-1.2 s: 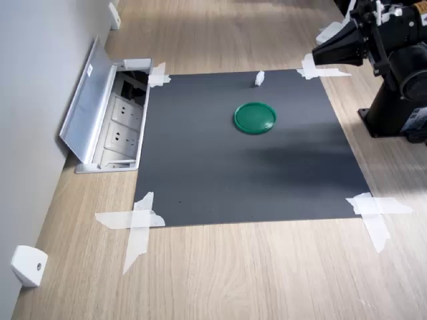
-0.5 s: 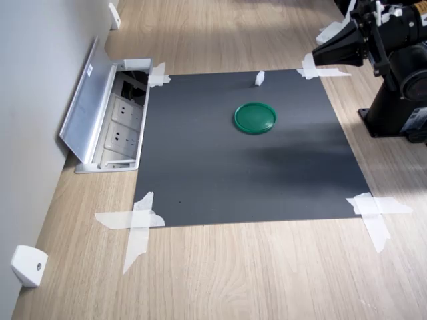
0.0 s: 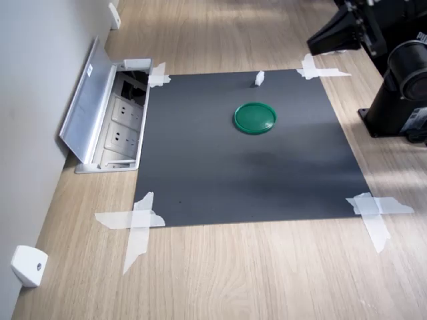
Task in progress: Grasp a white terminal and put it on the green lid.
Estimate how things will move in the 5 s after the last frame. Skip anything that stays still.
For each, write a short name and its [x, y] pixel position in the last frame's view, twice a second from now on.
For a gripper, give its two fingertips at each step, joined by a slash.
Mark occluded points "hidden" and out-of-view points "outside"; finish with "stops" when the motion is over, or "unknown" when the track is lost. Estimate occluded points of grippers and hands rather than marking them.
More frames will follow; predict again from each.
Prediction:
white terminal block: [260, 78] [260, 78] [260, 78] [260, 78] [260, 78] [260, 78] [260, 78] [260, 78] [260, 78] [259, 72] [259, 64]
black robot gripper: [309, 47]/[311, 49] [280, 51]/[283, 53] [283, 45]/[287, 47] [291, 23]/[299, 26] [262, 28]/[289, 38] [248, 42]/[274, 54] [248, 63]/[273, 73] [249, 71]/[273, 80] [249, 78]/[271, 86] [251, 76]/[267, 81] [254, 67]/[262, 70]

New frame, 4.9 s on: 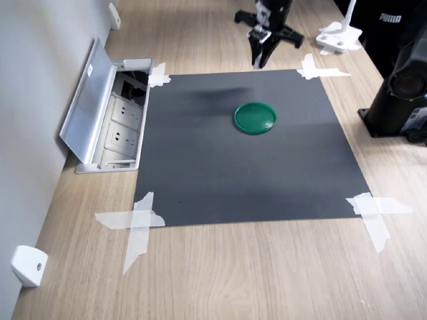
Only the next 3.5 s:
white terminal block: [258, 61] [262, 74] [261, 93] [257, 106] stops
black robot gripper: [254, 65]/[261, 67] [256, 77]/[265, 80] [256, 96]/[264, 100] [251, 108]/[262, 113] [248, 104]/[265, 113] [240, 73]/[262, 93] outside outside

